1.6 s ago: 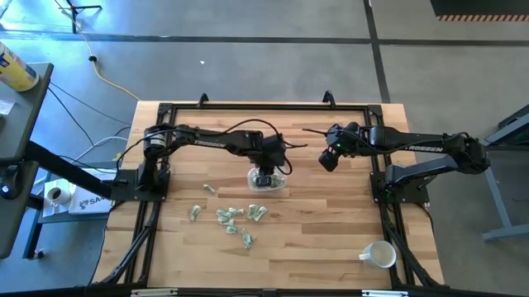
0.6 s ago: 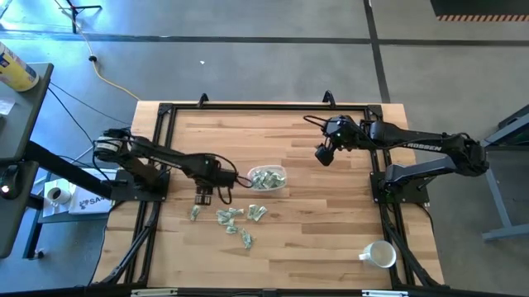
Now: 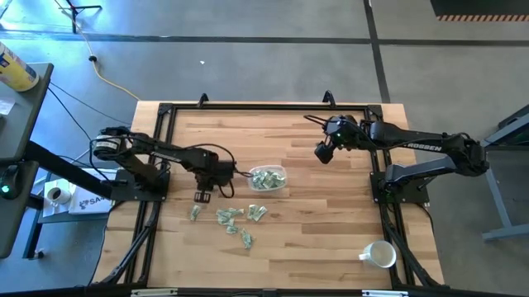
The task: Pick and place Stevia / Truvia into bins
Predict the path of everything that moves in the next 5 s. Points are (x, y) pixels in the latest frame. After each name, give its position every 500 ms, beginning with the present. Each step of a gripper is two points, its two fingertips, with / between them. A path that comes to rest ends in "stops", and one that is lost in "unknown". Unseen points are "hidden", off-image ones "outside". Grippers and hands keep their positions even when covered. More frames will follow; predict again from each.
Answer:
robot's left gripper: (211, 183)/(210, 187) (234, 172)/(234, 172) (259, 168)/(259, 168) (261, 173)/(262, 174) (247, 174)/(254, 182) (205, 184)/(211, 191) (184, 206)/(193, 211) (191, 209)/(200, 214) (209, 193)/(209, 193) (258, 161)/(258, 161) (274, 173)/(275, 173)
robot's right gripper: (316, 144)/(327, 133) (316, 144)/(327, 132) (317, 143)/(327, 132) (318, 142)/(329, 131) (318, 143)/(329, 131) (317, 147)/(326, 134) (317, 147)/(325, 134) (318, 146)/(327, 133) (320, 139)/(330, 127) (322, 139)/(333, 128) (325, 140)/(337, 130)

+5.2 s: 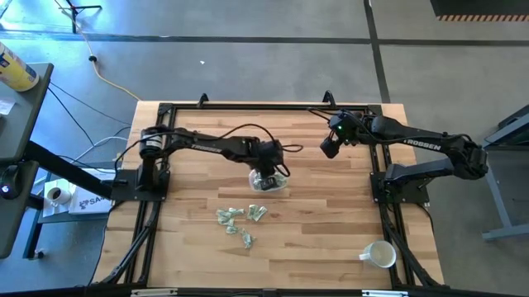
green and white sweetener packet: (224, 214) (224, 214) hidden hidden hidden hidden hidden (269, 173) stops
robot's left gripper: (274, 170)/(275, 173) (247, 172)/(248, 183) (228, 206)/(228, 214) (225, 214)/(224, 221) (222, 198)/(222, 199) (264, 167)/(264, 167) (271, 169)/(271, 173) (233, 186)/(233, 195) (221, 215)/(220, 223) stops

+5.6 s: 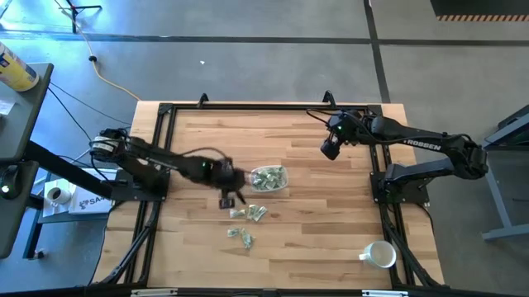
green and white sweetener packet: (237, 213) (237, 213) (237, 213) (237, 213) hidden hidden (268, 173) stops
robot's left gripper: (237, 186)/(237, 186) (267, 165)/(267, 165) (266, 166)/(266, 172) (236, 199)/(234, 207) (239, 210)/(238, 219) (240, 202)/(240, 203) (267, 170)/(267, 170) (258, 173)/(259, 179) (228, 208)/(226, 217) (237, 221)/(236, 233) (239, 224)/(236, 238)

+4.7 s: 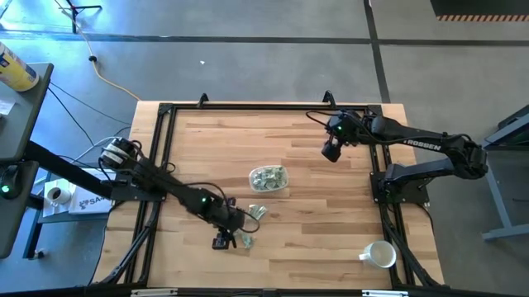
green and white sweetener packet: (233, 232) hidden hidden hidden (264, 171) hidden hidden hidden hidden hidden (265, 173)
robot's left gripper: (238, 224)/(235, 238) (242, 225)/(240, 238) (237, 225)/(235, 232) (236, 200)/(236, 201) (266, 168)/(266, 169) (274, 178)/(274, 178) (270, 178)/(270, 183) (260, 180)/(260, 190) (250, 198)/(256, 206) (245, 208)/(253, 214) (246, 209)/(251, 214)

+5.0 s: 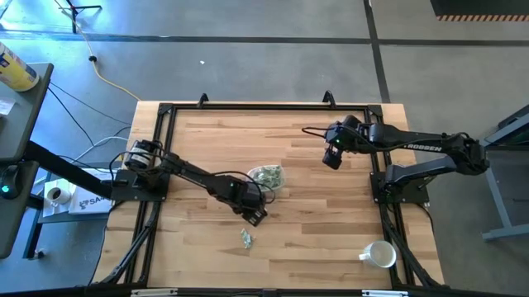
green and white sweetener packet: hidden hidden (260, 214) (260, 214) (260, 214) (260, 214) hidden hidden hidden hidden (266, 176)
robot's left gripper: (246, 209)/(251, 214) (244, 202)/(245, 203) (264, 180)/(264, 180) (259, 180)/(259, 180) (256, 176)/(258, 183) (256, 195)/(258, 203) (261, 207)/(266, 215) (259, 216)/(264, 224) (256, 208)/(257, 208) (269, 178)/(269, 178) (256, 173)/(258, 181)
robot's right gripper: (326, 149)/(334, 134) (326, 147)/(335, 133) (325, 153)/(335, 139) (325, 152)/(336, 139) (327, 150)/(338, 137) (330, 153)/(342, 140) (330, 154)/(341, 140) (332, 155)/(343, 142) (324, 163)/(333, 149) stops

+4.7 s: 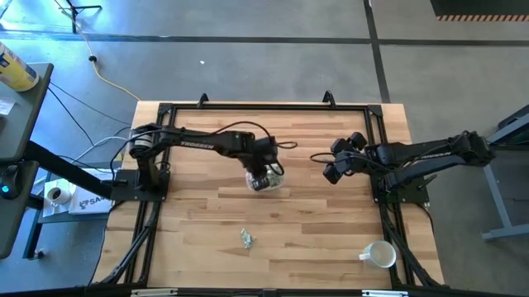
green and white sweetener packet: (246, 236) (246, 236) (246, 236) (246, 236) hidden hidden (264, 175) (264, 175) (264, 175) hidden hidden
robot's left gripper: (266, 175)/(266, 176) (247, 184)/(247, 194) (249, 226)/(245, 233) (244, 229)/(243, 232) (246, 204)/(246, 204) (261, 173)/(261, 173) (246, 179)/(246, 189) (247, 237)/(242, 244) (250, 238)/(243, 247) (247, 226)/(247, 227) (267, 177)/(267, 178)
robot's right gripper: (324, 160)/(334, 147) (323, 160)/(333, 147) (321, 165)/(329, 150) (322, 165)/(330, 151) (323, 163)/(331, 149) (324, 160)/(333, 147) (322, 161)/(332, 148) (315, 168)/(322, 154) (314, 170)/(321, 156) (316, 169)/(324, 155) (319, 152)/(329, 137)

